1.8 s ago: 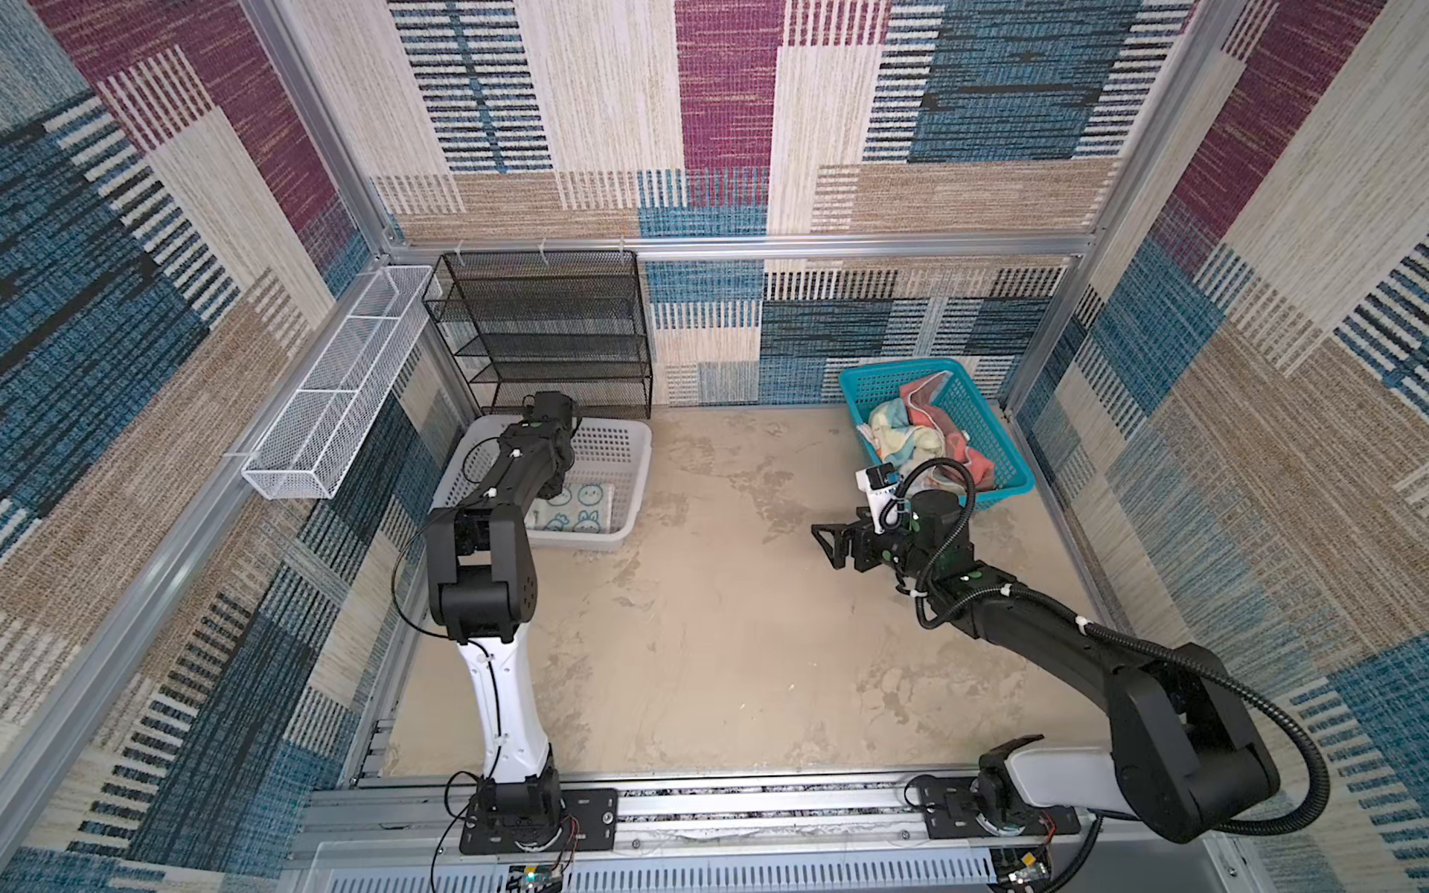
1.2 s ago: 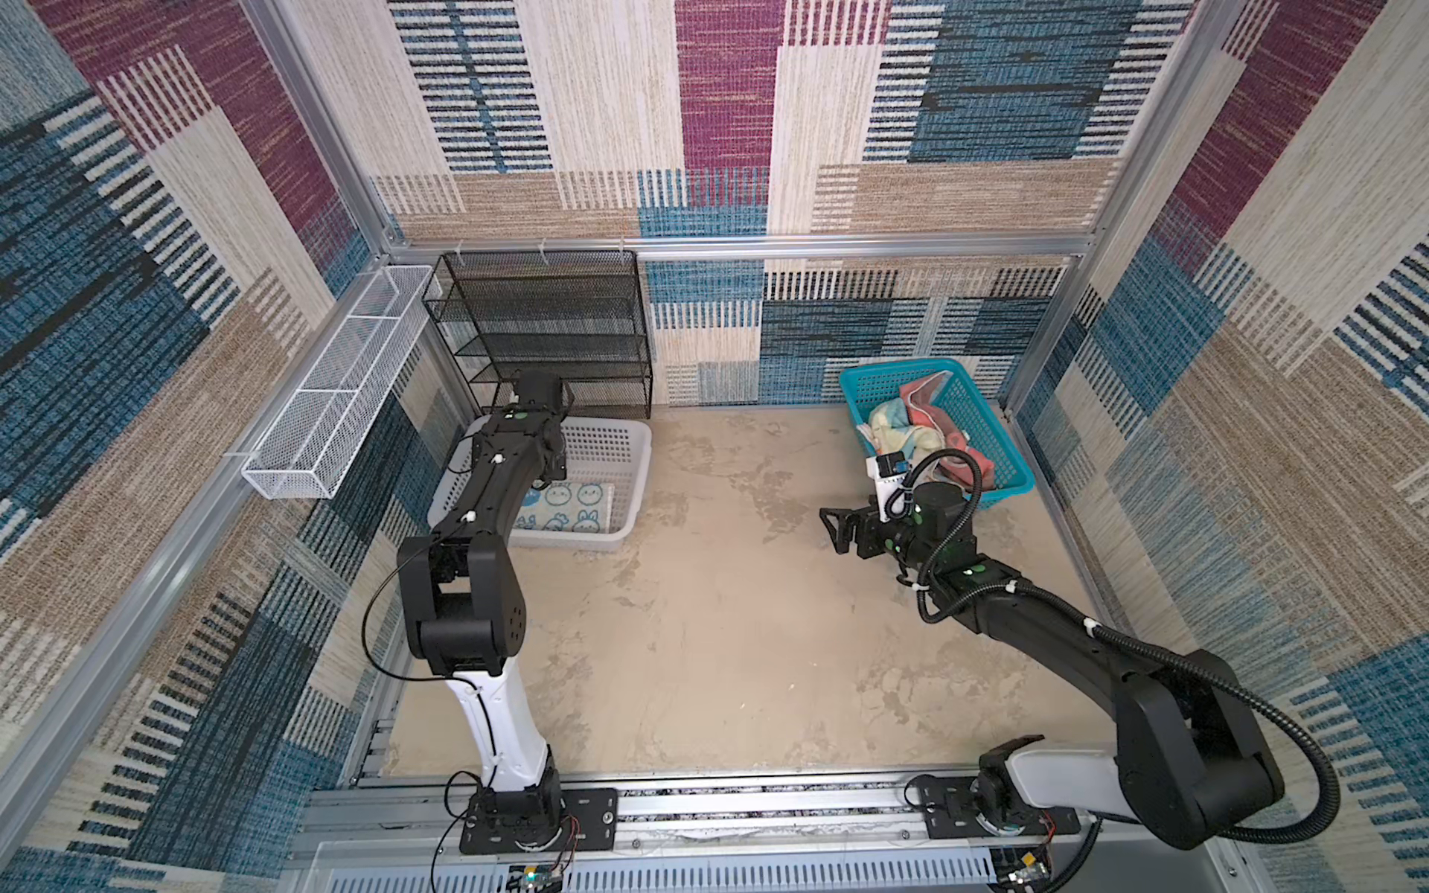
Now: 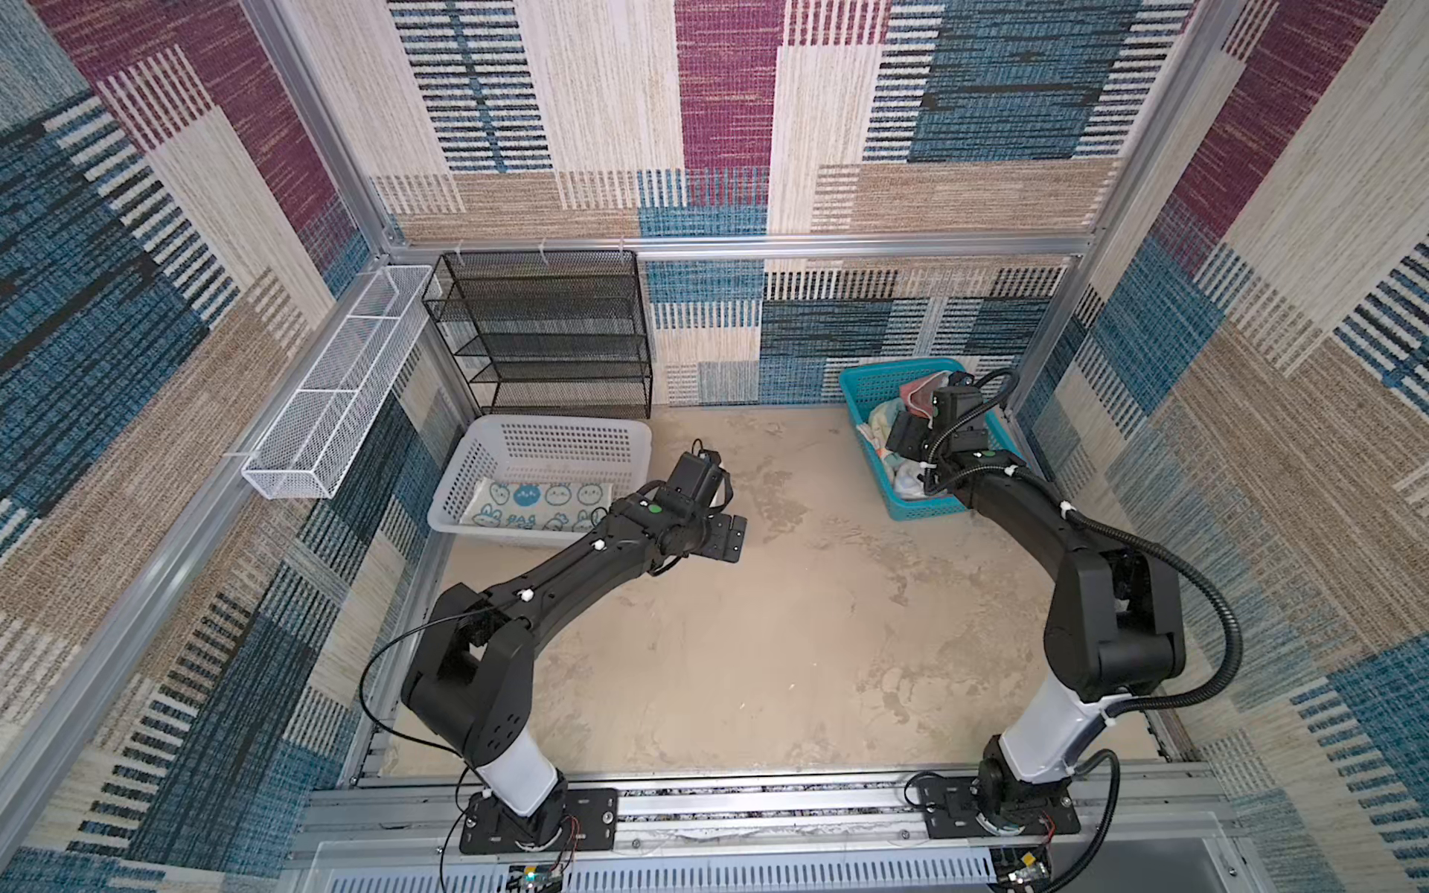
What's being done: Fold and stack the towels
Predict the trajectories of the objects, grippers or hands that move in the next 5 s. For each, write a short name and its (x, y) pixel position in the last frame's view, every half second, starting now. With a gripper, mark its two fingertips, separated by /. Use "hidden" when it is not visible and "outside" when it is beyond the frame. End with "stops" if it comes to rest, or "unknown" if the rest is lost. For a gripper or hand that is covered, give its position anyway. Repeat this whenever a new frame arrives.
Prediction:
yellow and teal hippo towel: (898, 440) (898, 440) (896, 428) (895, 415) (821, 465) (797, 530) (780, 562) (774, 567) (769, 565) (763, 558) (758, 556)
robot's left gripper: (685, 526)/(738, 537) (689, 529)/(742, 539) (683, 535)/(738, 546) (683, 532)/(737, 543) (669, 533)/(725, 544) (667, 543)/(723, 555) (661, 544)/(717, 555) (664, 543)/(719, 553) (722, 538)/(772, 563) (813, 562)/(838, 617) (820, 571)/(831, 607)
robot's right gripper: (899, 425)/(947, 440) (908, 431)/(932, 441) (914, 424)/(915, 425) (922, 382)/(922, 382) (836, 406)/(837, 405) (795, 489)/(796, 489) (727, 537)/(730, 536) (725, 530)/(753, 514) (797, 526)/(834, 515) (853, 508)/(897, 506) (877, 507)/(923, 510)

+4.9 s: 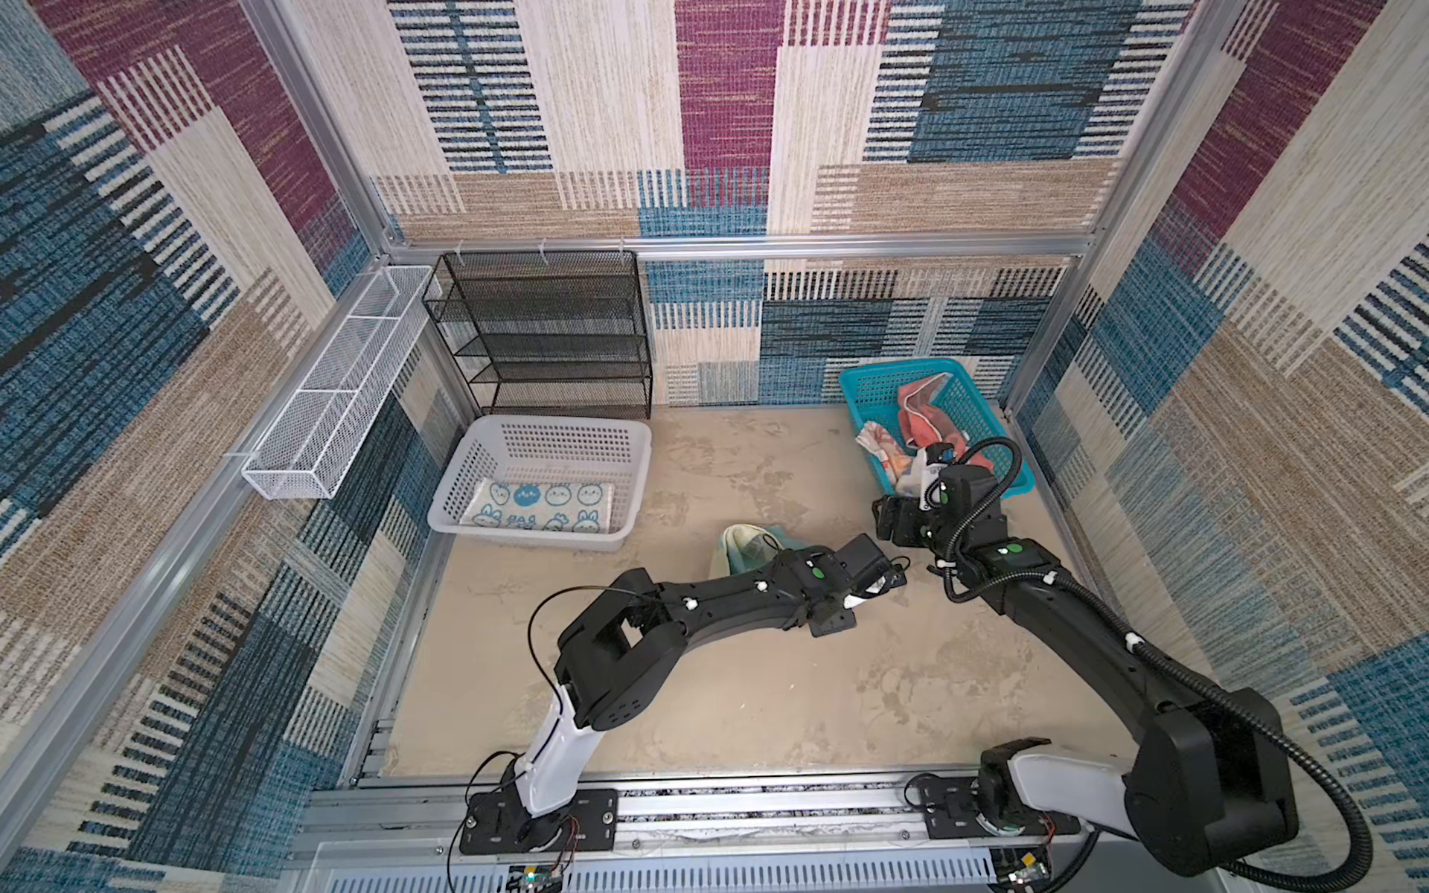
yellow and teal hippo towel: (759, 556) (756, 556) (748, 560) (729, 572) (704, 582) (695, 583) (692, 581) (712, 555) (750, 512) (759, 504) (770, 521)
robot's left gripper: (821, 570)/(833, 611) (824, 578)/(825, 582) (800, 556)/(802, 559) (731, 535)/(733, 537) (669, 538)/(672, 540) (648, 541)/(651, 542) (643, 541)/(646, 543) (654, 504)/(657, 506) (680, 422)/(683, 423) (673, 440)/(677, 442) (672, 431)/(676, 433)
robot's right gripper: (874, 505)/(920, 508) (881, 508)/(927, 513) (863, 514)/(904, 512) (803, 543)/(837, 524) (776, 566)/(802, 542) (751, 596)/(767, 577) (742, 583)/(742, 582) (768, 503)/(769, 502) (841, 400)/(842, 400) (876, 411)/(877, 410) (887, 403)/(888, 402)

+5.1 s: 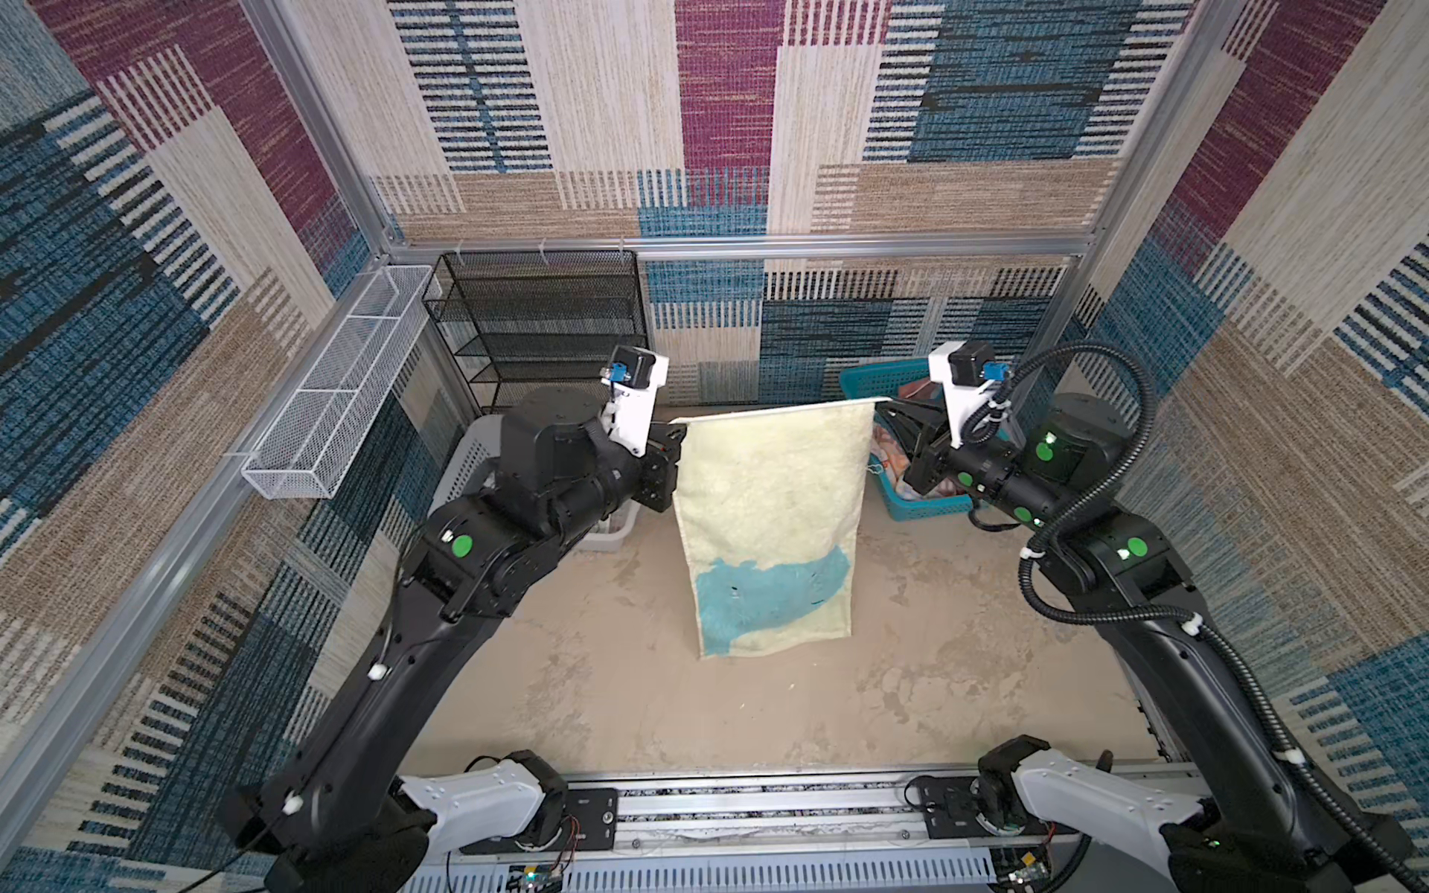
yellow and teal hippo towel: (773, 525) (771, 530) (768, 535) (768, 543) (770, 561) (773, 580) stops
robot's left gripper: (678, 427)/(682, 429) (699, 419)/(702, 420) (701, 426)/(704, 427) (693, 428)/(695, 429) (699, 481)/(702, 482) (711, 527)/(714, 528) (712, 574)/(714, 575) (712, 612)/(715, 613) (701, 626)/(717, 632) (701, 641)/(725, 654) (678, 626)/(734, 652)
robot's right gripper: (882, 401)/(883, 400) (855, 416)/(856, 416) (843, 434)/(844, 434) (831, 424)/(832, 423) (842, 481)/(843, 480) (856, 533)/(857, 533) (852, 586)/(853, 585) (848, 624)/(850, 624) (844, 600)/(864, 602) (837, 594)/(856, 595) (836, 590)/(856, 592)

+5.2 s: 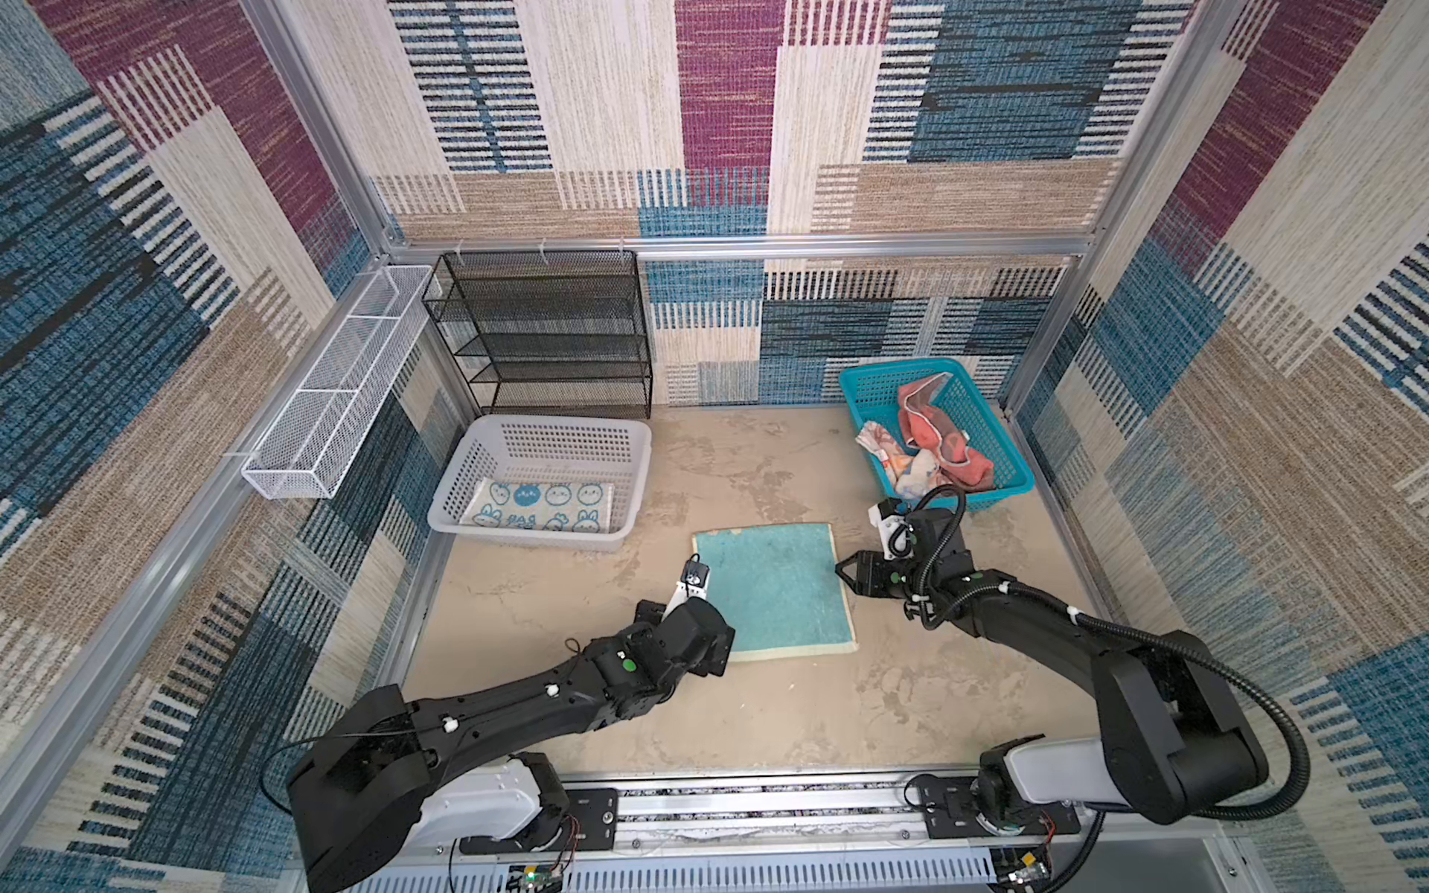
yellow and teal hippo towel: (773, 589) (773, 589) (773, 589) (773, 589) (769, 587) (765, 583) (764, 568) (763, 544) (763, 541) (765, 557) (768, 570)
robot's left gripper: (666, 609)/(723, 628) (662, 554)/(715, 557) (672, 540)/(720, 542) (680, 545)/(717, 546) (689, 545)/(714, 546) (701, 537)/(704, 537) (698, 526)/(701, 526) (699, 488)/(701, 489) (699, 501)/(702, 501) (706, 526)/(709, 527) (707, 560)/(710, 561)
robot's right gripper: (836, 569)/(857, 571) (827, 521)/(849, 522) (821, 522)/(839, 523) (817, 523)/(834, 524) (819, 525)/(822, 525) (818, 522)/(819, 522) (818, 504)/(818, 504) (821, 469)/(821, 469) (825, 483)/(825, 483) (833, 508)/(834, 508) (835, 547)/(836, 547)

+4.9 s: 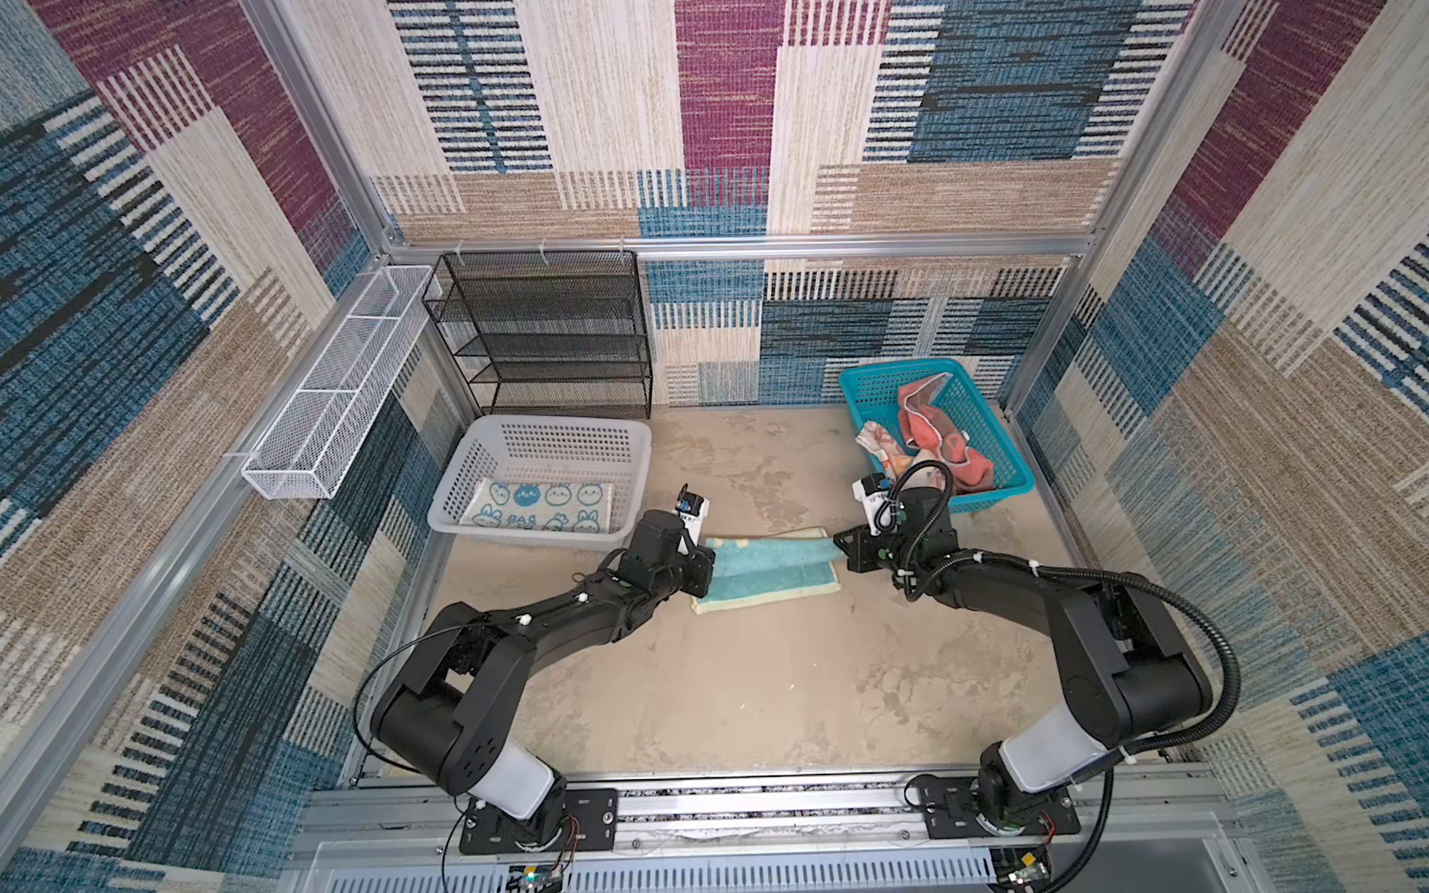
yellow and teal hippo towel: (766, 569) (775, 572) (775, 574) (770, 578) (766, 583) (766, 583) (770, 583) (744, 544) (684, 511) (621, 473) (601, 478)
robot's left gripper: (707, 552)/(710, 553) (715, 580)/(717, 581) (696, 594)/(720, 606) (668, 596)/(715, 613) (661, 587)/(716, 590) (682, 596)/(725, 592) (726, 593)/(729, 593) (703, 531)/(706, 531) (650, 474)/(654, 474) (583, 447)/(587, 448) (541, 456)/(544, 457)
robot's right gripper: (836, 538)/(836, 538) (835, 561)/(836, 561) (836, 572)/(846, 571) (840, 560)/(859, 559) (809, 557)/(827, 554) (798, 569)/(815, 566) (796, 568)/(812, 566) (804, 542)/(829, 535) (810, 527)/(839, 520) stops

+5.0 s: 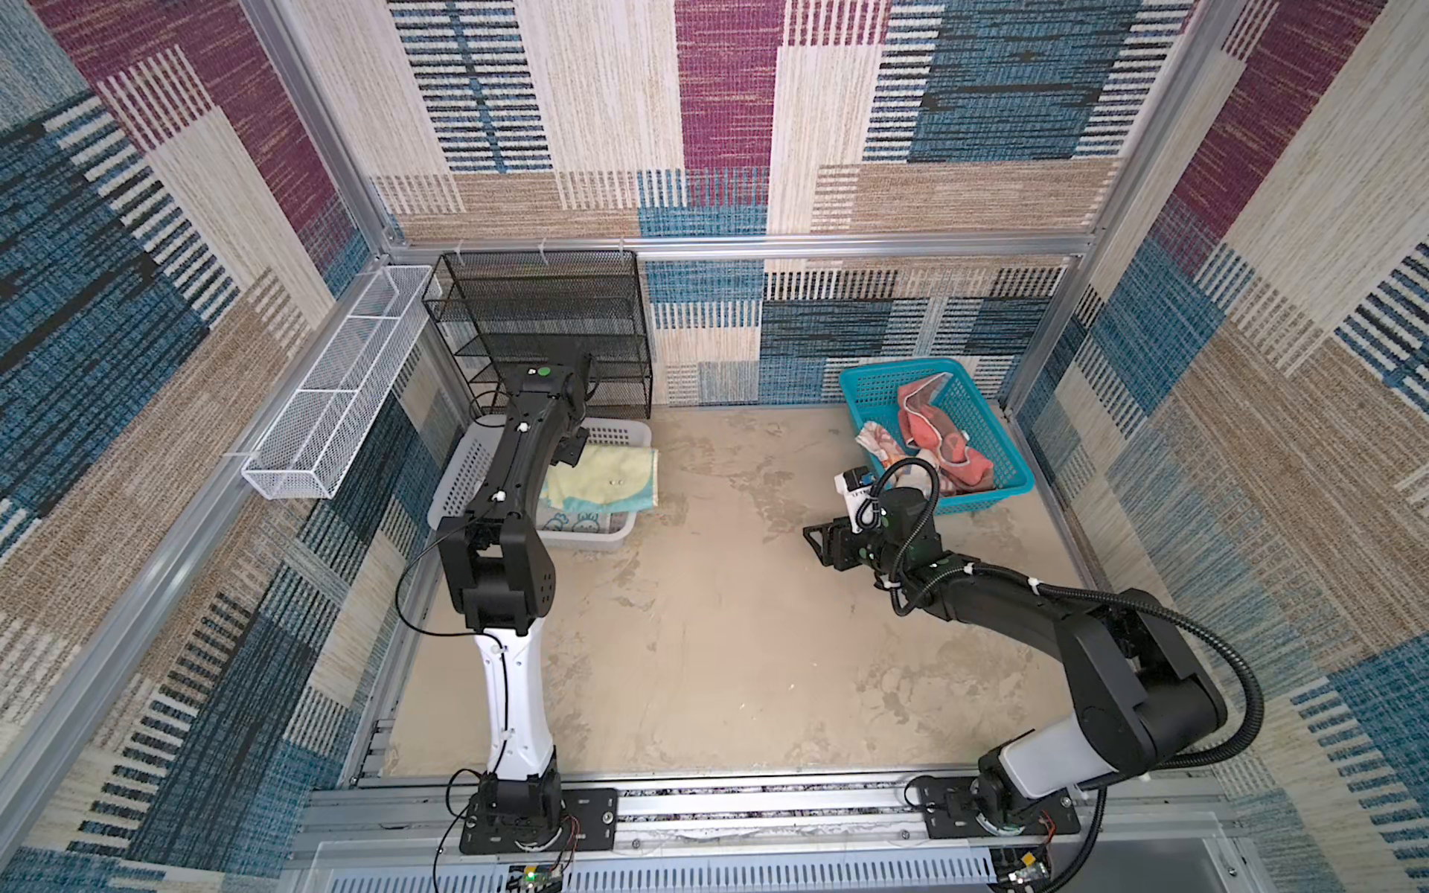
yellow and teal hippo towel: (601, 478) (574, 495) (557, 500) stops
orange and white patterned towel: (907, 462) (907, 462) (907, 462) (907, 462) (907, 462) (907, 462) (906, 462) (902, 462) (902, 461) (899, 438) (886, 409)
robot's left gripper: (541, 456)/(544, 457) (526, 464)/(530, 466) (494, 436)/(543, 462) (567, 438)/(620, 458) (670, 485)/(721, 508) (710, 534)/(759, 554) (711, 543)/(760, 563) (700, 546)/(749, 566) (691, 545)/(742, 565) (682, 544)/(735, 565) (668, 536)/(723, 555)
robot's right gripper: (804, 532)/(833, 524) (801, 531)/(829, 524) (799, 529)/(827, 521) (798, 528)/(825, 520) (800, 515)/(829, 508) (833, 475)/(871, 472) (900, 442)/(951, 454) (905, 460)/(946, 474) (914, 467)/(915, 467) (937, 415)/(939, 416) (914, 374)/(916, 374)

